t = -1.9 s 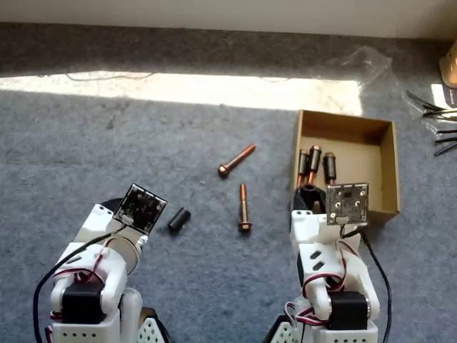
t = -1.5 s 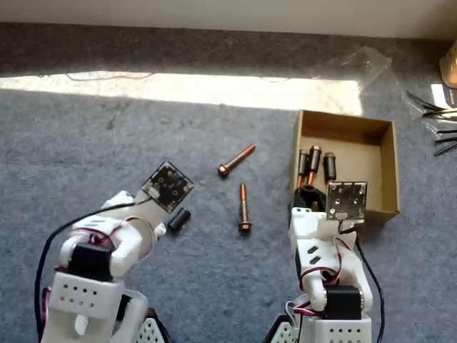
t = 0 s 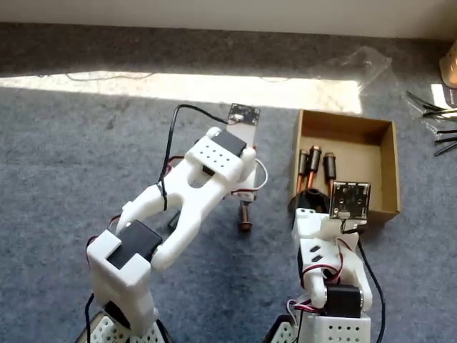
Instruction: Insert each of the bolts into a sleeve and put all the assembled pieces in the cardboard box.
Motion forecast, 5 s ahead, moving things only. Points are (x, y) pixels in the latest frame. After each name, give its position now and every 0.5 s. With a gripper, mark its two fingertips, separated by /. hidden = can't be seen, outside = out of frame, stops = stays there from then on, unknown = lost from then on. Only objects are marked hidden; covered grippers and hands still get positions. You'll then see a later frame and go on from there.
copper bolt: (244, 209) (244, 209) (244, 209) (237, 208) (228, 206) (218, 204) hidden hidden (169, 159) stops
left gripper: (228, 188)/(237, 190) (232, 200)/(250, 204) (234, 208)/(250, 211) (230, 208)/(242, 212) (223, 205)/(230, 210) (210, 199)/(215, 206) (197, 189)/(201, 197) (182, 175)/(185, 184) (167, 161)/(170, 170) (163, 158)/(166, 163) (166, 161)/(171, 161)

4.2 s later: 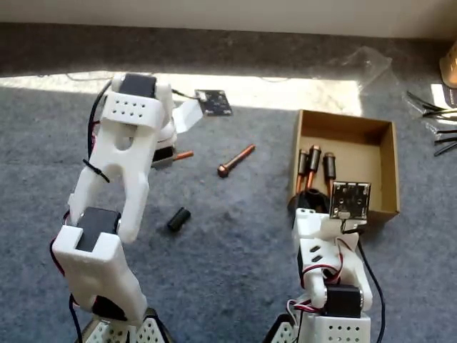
left gripper: (161, 156)/(164, 164) (164, 159)/(168, 162) (167, 162)/(173, 160) (169, 165)/(176, 159) (161, 164)/(167, 158) (161, 164)/(167, 158) (159, 166)/(171, 153) (156, 161)/(175, 145) (149, 155)/(164, 153) (138, 150)/(142, 172) (147, 148)/(147, 171)

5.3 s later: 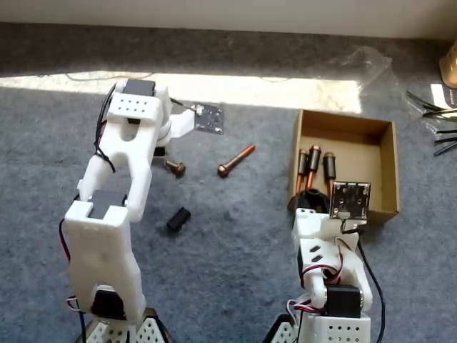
copper bolt: (163, 161) (163, 161) hidden hidden hidden hidden (167, 153) (168, 152) hidden hidden hidden
black sleeve: (311, 197) (311, 197) (311, 197) (311, 197) (311, 197) (311, 197) (311, 197) (309, 196) (295, 192) (282, 188) (263, 185)
left gripper: (156, 149)/(154, 167) (159, 150)/(156, 183) (175, 155)/(169, 190) (177, 150)/(172, 180) (180, 146)/(176, 171) (176, 147)/(174, 164) (175, 148)/(173, 159) (178, 145)/(177, 155) (171, 129)/(172, 138) (163, 114)/(168, 122) (152, 104)/(160, 111)
right gripper: (302, 194)/(320, 194) (302, 194)/(320, 194) (302, 194)/(320, 194) (302, 194)/(320, 194) (302, 194)/(320, 194) (302, 194)/(320, 194) (302, 194)/(320, 194) (299, 193)/(317, 193) (286, 188)/(304, 187) (273, 184)/(291, 181) (253, 181)/(271, 176)

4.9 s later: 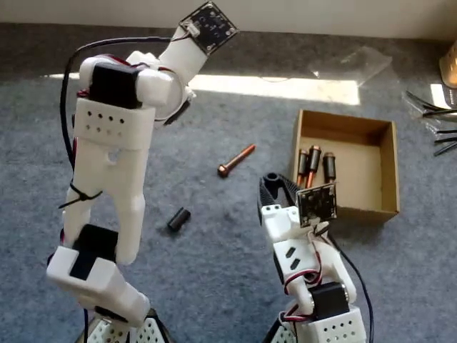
copper bolt: hidden hidden hidden (171, 126) (186, 132) (201, 137) (213, 140) (209, 139) (210, 141) (220, 152) (221, 155)
black sleeve: (271, 184) (228, 185) (233, 186) (232, 183) (229, 183) (226, 182) stops
left gripper: (156, 101)/(164, 109) (134, 112)/(143, 120) (144, 122)/(156, 126) (168, 113)/(183, 117) (182, 117)/(198, 122) (196, 121)/(212, 126) (206, 124)/(223, 128) (197, 124)/(215, 124) (197, 126)/(215, 125) (210, 137)/(228, 137) (210, 140)/(227, 140)
right gripper: (262, 180)/(280, 177) (218, 182)/(236, 175) (223, 184)/(240, 176) (221, 181)/(239, 173) (219, 180)/(237, 172) (217, 180)/(234, 172) stops

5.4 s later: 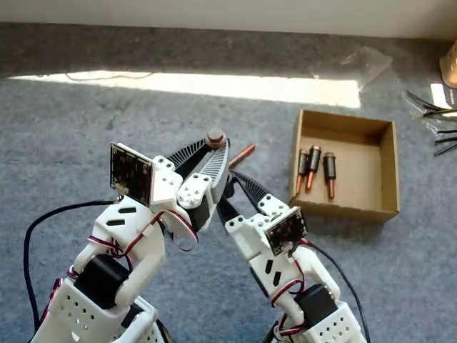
copper bolt: (221, 156) (222, 161) (224, 174) (222, 182) (221, 186) (223, 188) (224, 189) (226, 189) (231, 187) (264, 178) (320, 167)
black sleeve: (226, 184) (226, 185) (226, 186) (222, 187) (221, 187) (223, 188) (224, 188) (226, 188) (231, 185) (264, 176) (321, 165)
left gripper: (210, 141)/(228, 141) (213, 146)/(230, 147) (216, 161)/(232, 163) (214, 170)/(231, 173) (214, 172)/(230, 176) (212, 170)/(235, 180) (207, 165)/(241, 183) (202, 158)/(244, 182) (185, 147)/(230, 171) (120, 141)/(161, 147) (95, 160)/(101, 160)
right gripper: (216, 182)/(233, 173) (216, 182)/(233, 174) (216, 182)/(233, 174) (213, 184)/(231, 176) (211, 184)/(230, 176) (213, 184)/(231, 176) (214, 183)/(233, 174) (215, 182)/(233, 174) (221, 179)/(239, 172) (255, 167)/(274, 163) (311, 157)/(332, 157)

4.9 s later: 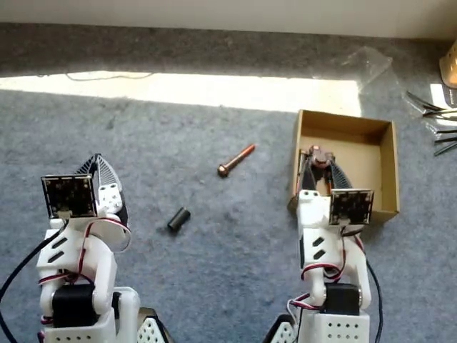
copper bolt: (318, 170) (329, 154) (336, 154) (340, 163) (343, 173) (341, 174) hidden hidden (341, 174) stops
black sleeve: (318, 168) (330, 152) (336, 150) (339, 158) (342, 166) (339, 167) hidden hidden (339, 167) stops
left gripper: (95, 155)/(100, 155) (98, 182)/(104, 182) (103, 194)/(109, 195) (110, 198)/(116, 198) (117, 202)/(124, 202) (117, 201)/(123, 202) (113, 201)/(120, 202) (104, 204)/(110, 204) (75, 211)/(81, 209) stops
right gripper: (309, 160)/(330, 159) (320, 147)/(340, 146) (327, 147)/(345, 146) (331, 157)/(348, 155) (334, 166)/(350, 164) (328, 159)/(352, 154) (312, 133)/(342, 127) (262, 146)/(290, 135) (208, 200)/(224, 174) (193, 226)/(190, 195) (181, 227)/(173, 195)

